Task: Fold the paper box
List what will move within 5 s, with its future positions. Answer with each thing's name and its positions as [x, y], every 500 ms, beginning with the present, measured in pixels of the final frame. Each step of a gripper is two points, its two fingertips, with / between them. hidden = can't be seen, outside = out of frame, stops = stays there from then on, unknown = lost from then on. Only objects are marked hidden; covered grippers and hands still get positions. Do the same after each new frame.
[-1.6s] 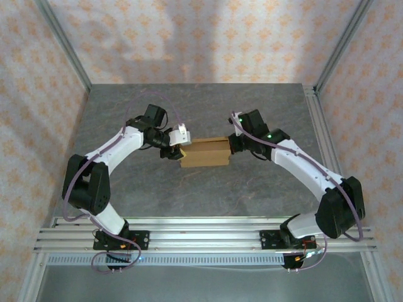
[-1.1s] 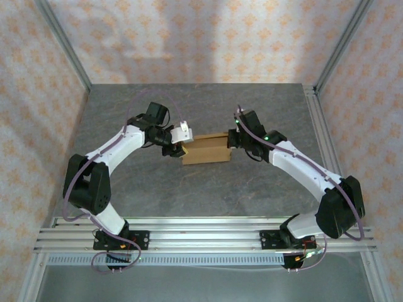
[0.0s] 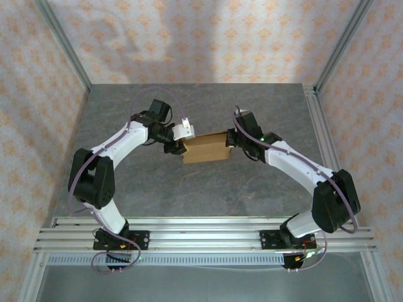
robot's left gripper: [186, 142]/[187, 150] [186, 142]/[187, 149] [185, 140]/[188, 152] [179, 130]/[189, 149] [170, 121]/[190, 133] [167, 130]/[179, 135] [170, 134]/[178, 137] [174, 135]/[178, 137] [176, 135]/[179, 136] stops

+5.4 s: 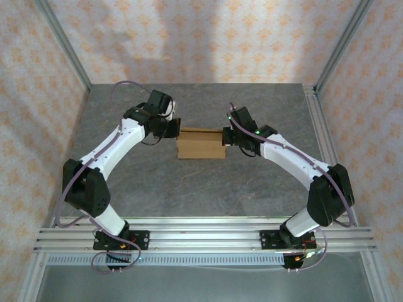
robot's left gripper: [177, 132]/[177, 132] [177, 131]/[177, 131] [176, 133]/[176, 133] [177, 134]/[177, 134] [174, 137]/[184, 137] [165, 142]/[186, 138] [170, 141]/[184, 134] [173, 142]/[182, 137] [174, 141]/[181, 136] stops
robot's right gripper: [229, 135]/[229, 135] [228, 135]/[228, 135] [227, 135]/[227, 135] [227, 135]/[227, 135] [226, 137]/[226, 137] [225, 137]/[225, 137] [225, 137]/[226, 137] [225, 137]/[227, 136] [221, 132]/[238, 131] [224, 130]/[233, 133] [221, 130]/[230, 134]

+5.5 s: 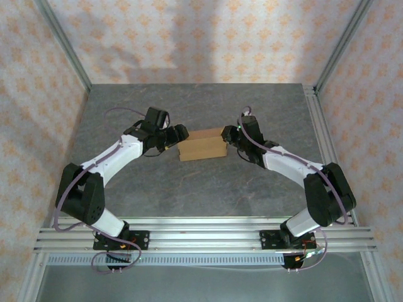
brown cardboard box: [202, 145] [202, 145] [202, 145] [202, 145] [202, 145] [202, 145] [203, 143] [207, 138] [209, 131] [205, 135] [203, 135]
robot's left gripper: [172, 143]/[186, 135] [165, 144]/[180, 135] [175, 141]/[177, 139] [170, 143]/[178, 138] [147, 132]/[165, 121] [127, 146]/[142, 130] [128, 149]/[144, 133] [128, 149]/[144, 133] [129, 149]/[144, 135] [129, 149]/[144, 135] [128, 140]/[146, 129]
robot's right gripper: [225, 132]/[227, 133] [224, 132]/[226, 133] [224, 132]/[226, 132] [220, 130]/[236, 133] [202, 127]/[217, 112] [183, 146]/[186, 127] [183, 147]/[184, 135] [186, 140]/[187, 132] [191, 127]/[193, 118] [186, 137]/[189, 119] [195, 129]/[210, 111]

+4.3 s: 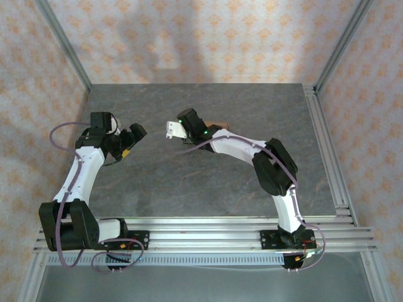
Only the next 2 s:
robot's left gripper: [129, 149]/[144, 135] [128, 146]/[143, 131] [121, 139]/[143, 134] [115, 144]/[137, 142] [125, 141]/[146, 141]
robot's right gripper: [187, 131]/[188, 122] [183, 138]/[190, 116] [239, 131]/[260, 124] [268, 145]/[289, 148] [269, 139]/[290, 143]

